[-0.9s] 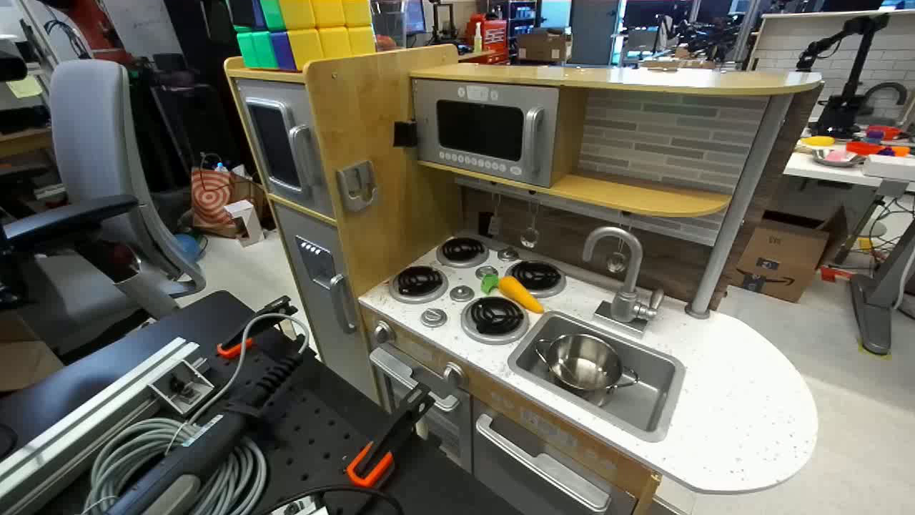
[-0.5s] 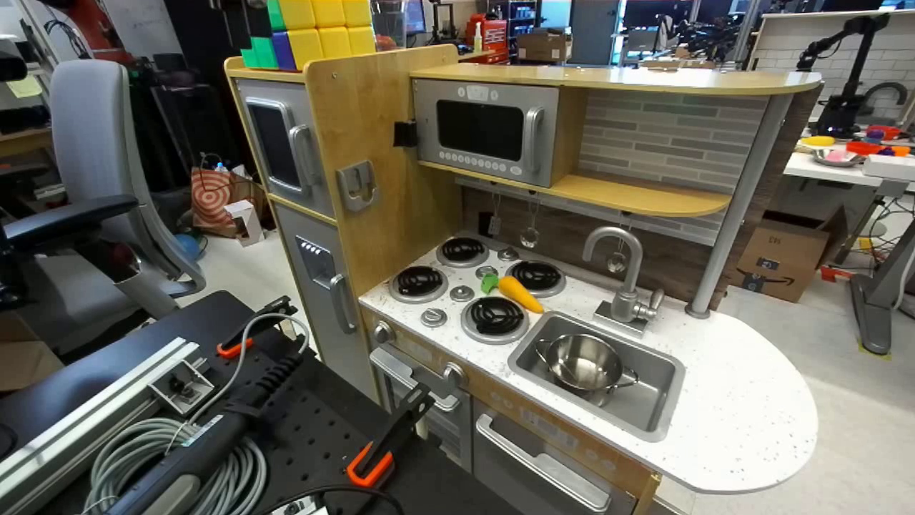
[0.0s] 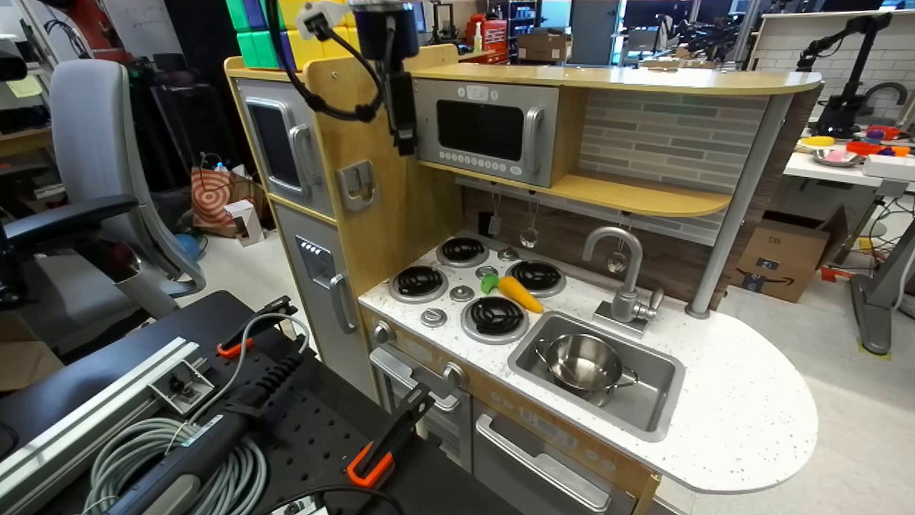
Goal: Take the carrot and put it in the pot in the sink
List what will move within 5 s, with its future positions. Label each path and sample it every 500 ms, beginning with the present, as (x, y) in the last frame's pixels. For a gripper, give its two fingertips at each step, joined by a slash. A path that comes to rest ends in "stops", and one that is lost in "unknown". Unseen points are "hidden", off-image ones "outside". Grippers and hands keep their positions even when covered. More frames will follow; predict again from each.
orange toy carrot with green top: (515, 292) (515, 292) (515, 292) (515, 292) (515, 292) (515, 292) (515, 292) (526, 303) (549, 325) (593, 359) (597, 368)
gripper: (407, 152)/(397, 134) (460, 195)/(456, 170) (476, 204)/(468, 182) (516, 269)/(512, 239) (538, 290)/(540, 257) (514, 291)/(519, 263) (507, 295)/(511, 270) (512, 291)/(514, 279) (528, 305)/(529, 302) (602, 367)/(604, 363) (604, 358)/(609, 347)

